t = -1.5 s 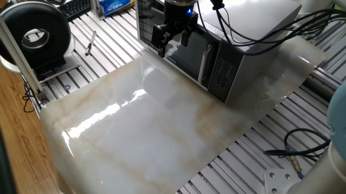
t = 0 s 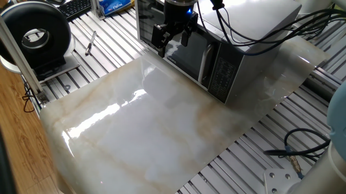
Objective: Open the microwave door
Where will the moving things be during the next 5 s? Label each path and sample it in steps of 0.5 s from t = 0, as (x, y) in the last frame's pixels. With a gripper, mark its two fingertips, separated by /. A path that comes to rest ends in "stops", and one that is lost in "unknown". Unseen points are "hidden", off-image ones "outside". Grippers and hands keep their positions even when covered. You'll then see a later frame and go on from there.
gripper: (167, 54)/(188, 42) (167, 54)/(188, 42) (167, 54)/(188, 42) (167, 54)/(188, 42) (167, 54)/(188, 42) (167, 54)/(188, 42) (174, 51)/(174, 51) (163, 55)/(163, 55) (164, 58)/(165, 58) (172, 53)/(173, 53) (179, 49)/(179, 49)

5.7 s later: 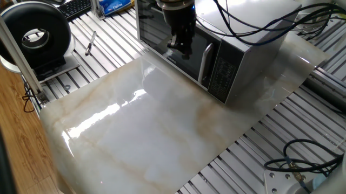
gripper: (183, 60)/(188, 51) (181, 59)/(183, 50) (188, 59)/(187, 49) (194, 56)/(190, 45) (195, 54)/(188, 43) (198, 57)/(190, 45) (203, 59)/(194, 47) (208, 57)/(198, 45) (207, 58)/(197, 46) (209, 60)/(199, 49) (211, 62)/(201, 50)

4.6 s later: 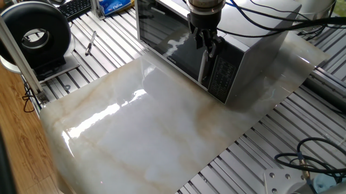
microwave door with silver handle: (176, 38) (176, 38) (176, 38) (176, 38) (176, 38) (175, 38) (173, 39) (172, 40) (172, 39) (171, 40) (169, 41)
gripper: (209, 60)/(199, 48) (210, 62)/(200, 50) (211, 64)/(201, 53) (211, 64)/(204, 55) (207, 58)/(207, 58) (204, 55)/(203, 54) (197, 57)/(197, 57) (191, 67)/(188, 61) (196, 64)/(191, 55) (194, 61)/(193, 60) (191, 62)/(191, 62)

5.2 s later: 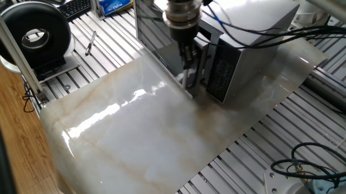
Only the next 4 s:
microwave door with silver handle: (168, 42) (166, 44) (164, 45) stops
gripper: (185, 64)/(185, 64) (177, 66)/(175, 60) (174, 69)/(170, 56) (170, 70)/(166, 56) (161, 67)/(160, 58) (162, 52)/(162, 52) (158, 48)/(158, 48) (153, 48)/(153, 48) (151, 49)/(151, 49)

